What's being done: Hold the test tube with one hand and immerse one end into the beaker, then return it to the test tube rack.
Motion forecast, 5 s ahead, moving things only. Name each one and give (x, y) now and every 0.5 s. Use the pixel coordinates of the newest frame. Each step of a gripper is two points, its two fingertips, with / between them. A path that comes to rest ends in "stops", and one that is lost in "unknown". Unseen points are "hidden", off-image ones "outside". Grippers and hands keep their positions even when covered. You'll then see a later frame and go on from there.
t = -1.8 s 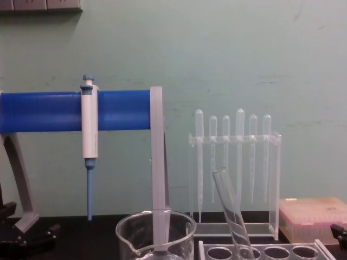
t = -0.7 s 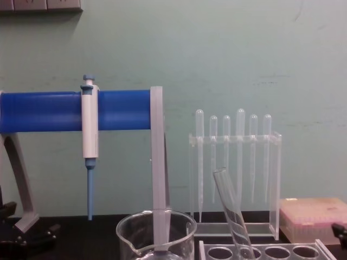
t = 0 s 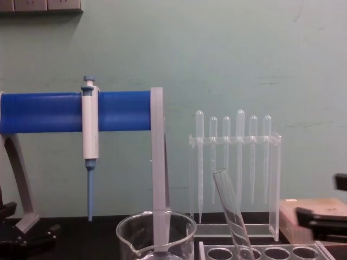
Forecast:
glass test tube: (240, 236) (240, 236) (240, 236) (240, 236) (246, 215) (254, 177) (255, 170) stops
right gripper: (299, 217)/(337, 181) (246, 223)/(279, 192) (204, 227)/(230, 201) (208, 215)/(224, 203) (221, 185)/(232, 178) (232, 141)/(244, 136) (235, 132)/(247, 127) stops

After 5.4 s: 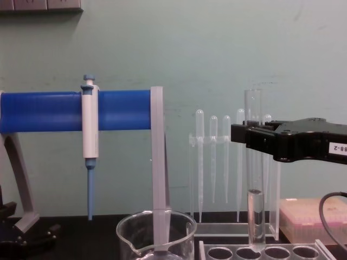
glass test tube: (255, 171) (255, 171) (255, 171) (255, 171) (255, 171) (255, 171) (250, 163) (218, 133) (162, 149) (158, 206) (160, 221)
right gripper: (234, 133)/(246, 128) (234, 133)/(246, 128) (234, 133)/(246, 128) (234, 133)/(246, 128) (234, 133)/(246, 128) (234, 133)/(246, 128) (230, 125)/(242, 121) (198, 95)/(211, 92) (141, 113)/(155, 109) (137, 175)/(152, 168) (140, 191)/(156, 183)

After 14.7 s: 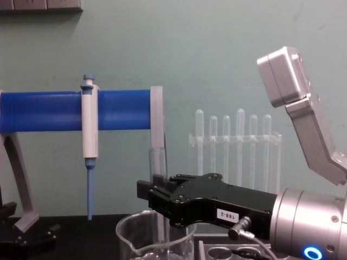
glass test tube: (160, 219) (160, 219) (169, 154) (203, 109) (255, 139) (254, 170) (252, 187) (249, 204) (247, 214) (244, 225) (241, 235)
right gripper: (140, 189)/(156, 181) (140, 189)/(156, 181) (148, 119)/(163, 114) (183, 70)/(197, 68) (236, 99)/(249, 96) (234, 132)/(247, 127) (232, 150)/(246, 145) (229, 168)/(244, 162) (244, 183)/(267, 173) (260, 198)/(291, 183) (275, 213)/(314, 193)

